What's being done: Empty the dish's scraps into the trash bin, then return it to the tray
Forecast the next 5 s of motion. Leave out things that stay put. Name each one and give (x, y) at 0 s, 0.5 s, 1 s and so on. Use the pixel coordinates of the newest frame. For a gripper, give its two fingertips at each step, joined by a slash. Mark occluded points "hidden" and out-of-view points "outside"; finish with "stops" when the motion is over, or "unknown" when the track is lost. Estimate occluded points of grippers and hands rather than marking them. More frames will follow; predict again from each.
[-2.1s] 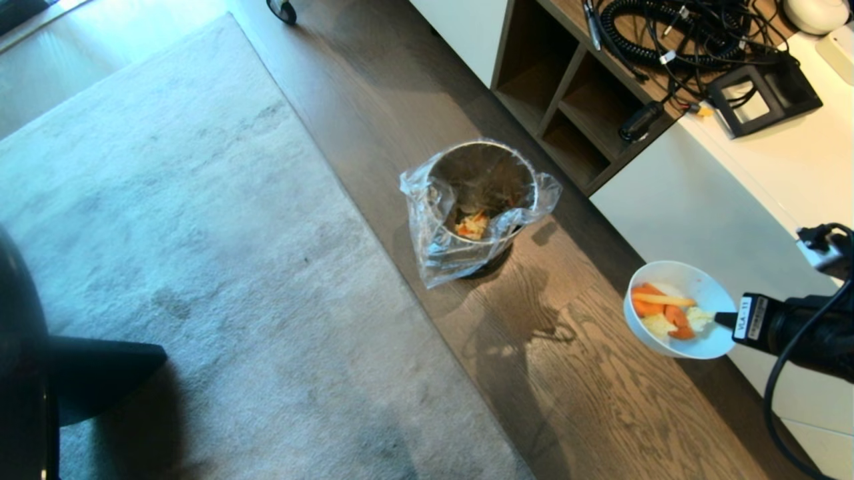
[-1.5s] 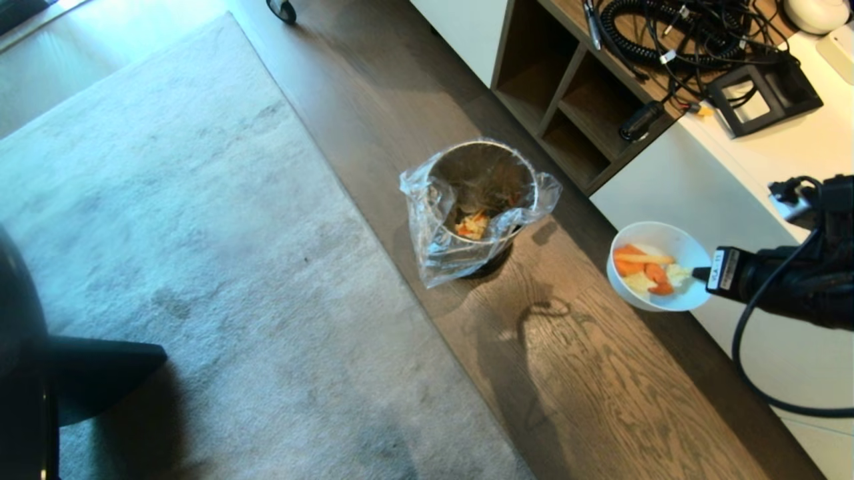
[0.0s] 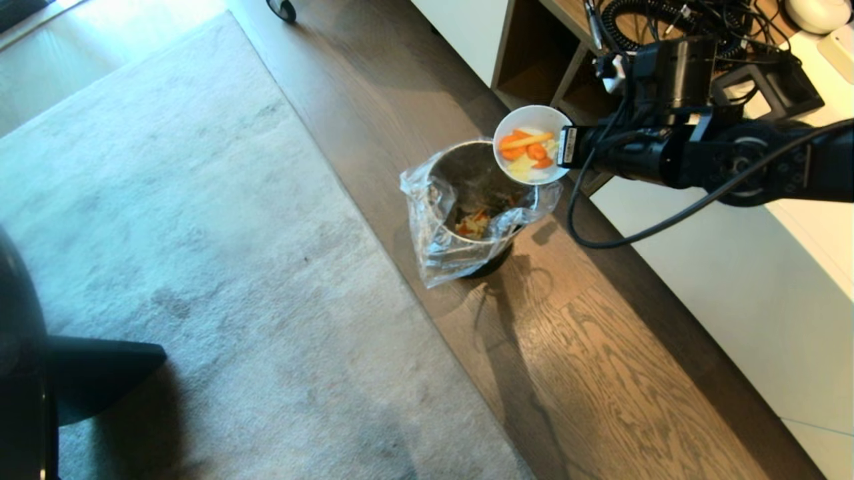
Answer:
pale blue bowl: (534, 145) (521, 136) (511, 123) (502, 115) (492, 108) (485, 96) (481, 85) (477, 80) (475, 80) (476, 74) (482, 65)
orange carrot slices: (524, 147) (512, 136) (503, 120) (495, 116) (489, 115) (486, 106) (480, 141) (473, 219) stops
pale yellow vegetable scraps: (523, 155) (513, 147) (507, 131) (504, 125) (486, 171) (473, 216) (472, 223) stops
yellow-green cabbage leaf: (551, 148) (538, 131) (528, 109) hidden hidden (495, 103) (492, 103) (487, 103) (486, 103) (486, 98) (489, 90)
robot's right gripper: (566, 143)/(568, 143) (552, 124)/(554, 123) (540, 100)/(542, 99) (531, 85)/(533, 84) (516, 80)/(517, 79) (517, 66)/(518, 65) (509, 61)/(510, 60) (507, 56)/(508, 54) (505, 55)/(507, 53) (506, 50)/(507, 49) (505, 24)/(506, 22)

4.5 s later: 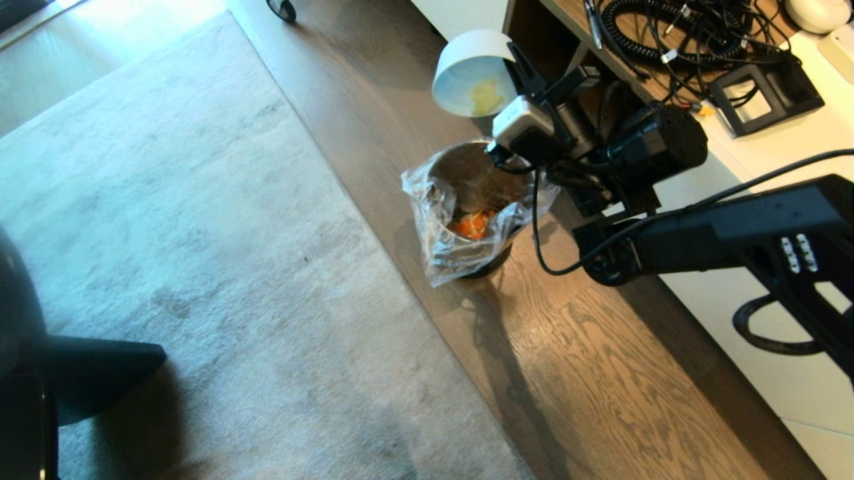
pale blue bowl: (476, 73) (482, 65) (492, 53) (517, 27) (502, 11) (492, 0) hidden hidden hidden (499, 0) (507, 0)
yellow-green cabbage leaf: (486, 97) (489, 89) (497, 79) (516, 57) (500, 41) (494, 20) (503, 0) hidden (492, 0) (496, 6) (506, 10)
robot's right gripper: (506, 47)/(508, 45) (505, 23)/(506, 22) (528, 24)/(530, 22) (553, 1)/outside outside outside outside outside outside outside outside

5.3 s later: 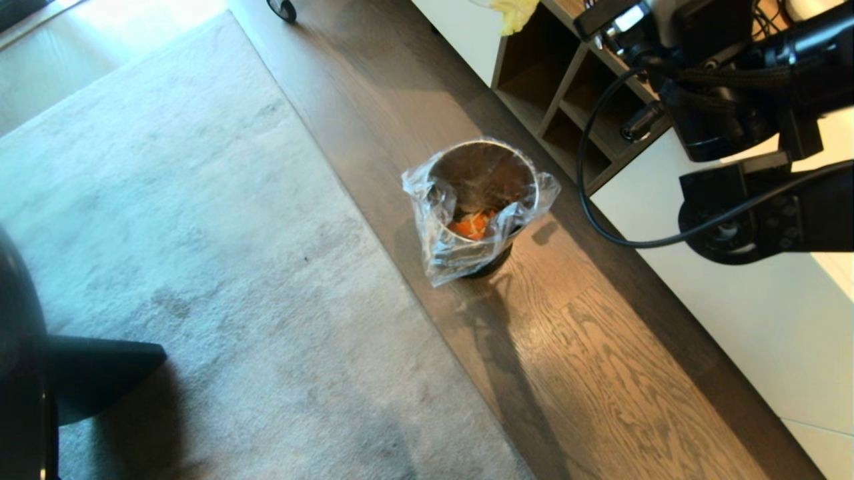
pale blue bowl: (515, 0) hidden hidden (566, 16) (609, 76) (671, 133) (746, 258) (795, 352) (807, 408) (811, 445) (813, 477)
yellow-green cabbage leaf: (514, 9) (491, 126) hidden hidden hidden hidden hidden hidden hidden hidden hidden
robot's right gripper: outside outside outside outside (652, 38)/(654, 37) (718, 100)/(720, 99) (804, 256)/(806, 256) (848, 353)/(850, 354) outside outside outside

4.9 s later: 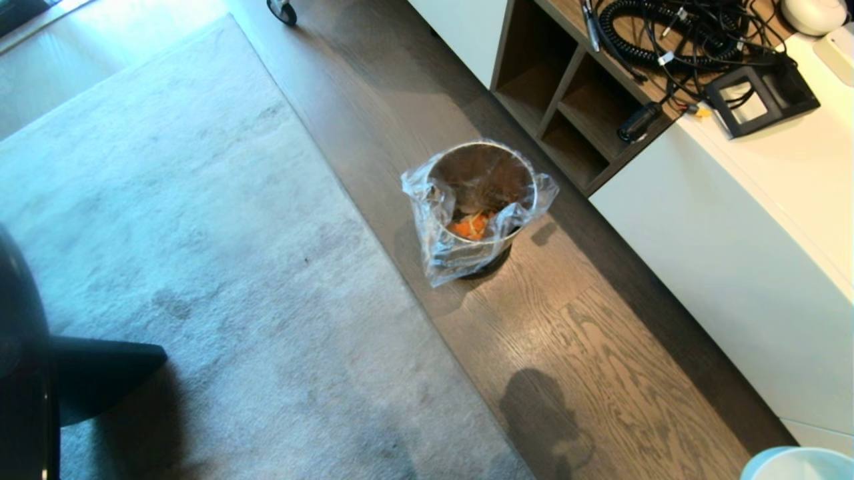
orange carrot slices: (471, 225) (471, 225) (471, 225) (471, 225) (471, 225) (471, 225) (469, 243) (467, 262) (466, 279) hidden hidden
pale yellow vegetable scraps: (472, 224) (472, 224) (472, 224) (472, 224) (472, 224) (472, 224) (470, 243) (468, 256) hidden hidden hidden

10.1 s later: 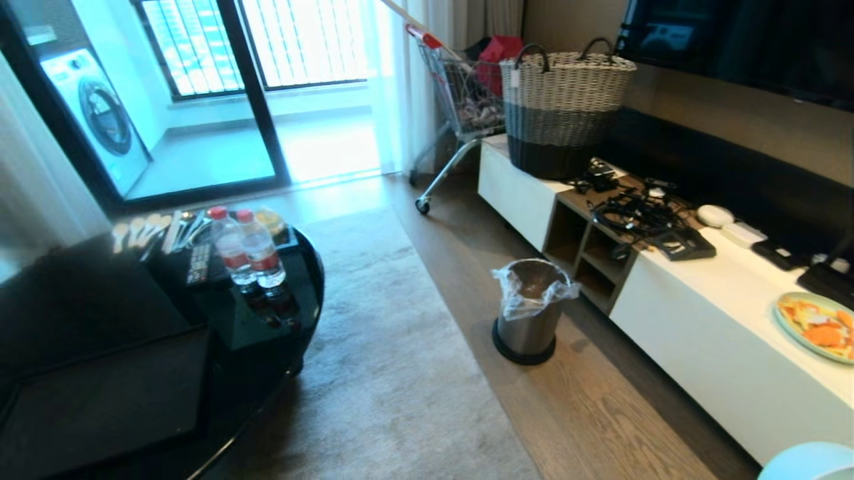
pale blue bowl: (823, 477) (823, 477) (823, 477) (823, 477) (823, 477) (823, 477) (823, 477) (823, 477) (823, 477) (823, 473) (794, 408)
robot's right gripper: outside outside outside outside outside outside outside outside outside outside (826, 367)/(828, 366)

